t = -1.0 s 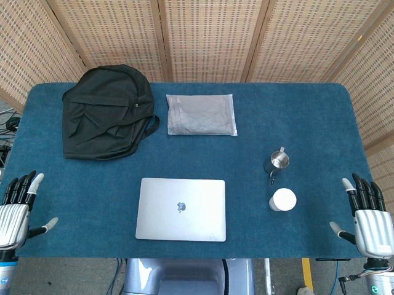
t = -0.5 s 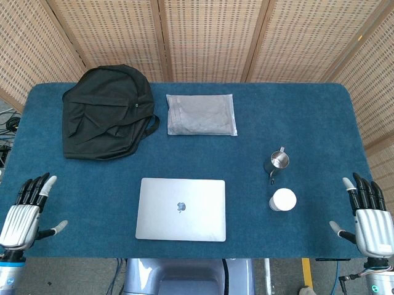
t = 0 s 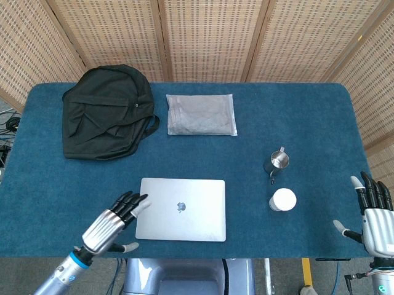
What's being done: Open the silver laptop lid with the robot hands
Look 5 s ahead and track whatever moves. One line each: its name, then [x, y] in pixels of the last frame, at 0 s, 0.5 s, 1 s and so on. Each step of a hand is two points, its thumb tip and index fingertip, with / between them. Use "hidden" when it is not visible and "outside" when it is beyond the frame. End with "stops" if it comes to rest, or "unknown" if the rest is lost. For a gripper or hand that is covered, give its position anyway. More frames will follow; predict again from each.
silver laptop: [181, 210] [181, 210] [181, 210] [181, 209] [182, 207] [183, 200] [184, 190] [185, 174] [187, 168] stops
left robot hand: [137, 245]/[150, 202] [167, 246]/[191, 213] [175, 246]/[201, 215] [179, 244]/[206, 215] [181, 241]/[206, 213] [183, 232]/[205, 209] [183, 217]/[202, 192] [182, 191]/[198, 163] [187, 180]/[199, 151] [180, 171]/[192, 144] [174, 167]/[186, 140]
right robot hand: [334, 221]/[352, 177] [338, 221]/[356, 177] [337, 221]/[355, 177] [337, 221]/[354, 177] [336, 221]/[354, 177] [335, 221]/[352, 177] [330, 225]/[341, 182] [318, 232]/[316, 192] [283, 233]/[265, 215] [261, 221]/[241, 205] [240, 217]/[222, 201]

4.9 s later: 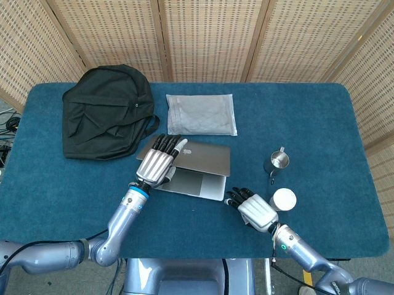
silver laptop: [185, 168] [184, 167] [184, 167] [185, 166] [186, 163] [187, 158] [188, 153] [188, 150] stops
left robot hand: [175, 167]/[187, 140] [172, 165]/[183, 137] [169, 162]/[180, 135] [159, 154]/[170, 124] [155, 141]/[163, 110] [159, 123]/[166, 93] [161, 111]/[167, 80] [159, 105]/[164, 74] [156, 103]/[161, 70] [138, 111]/[138, 69] [85, 142]/[72, 92]
right robot hand: [243, 218]/[225, 202] [229, 214]/[211, 197] [225, 216]/[207, 200] [227, 216]/[209, 200] [227, 216]/[209, 200] [228, 216]/[209, 200] [227, 215]/[208, 200] [229, 214]/[210, 199] [234, 207]/[215, 191] [259, 190]/[245, 166] [313, 184]/[319, 143]

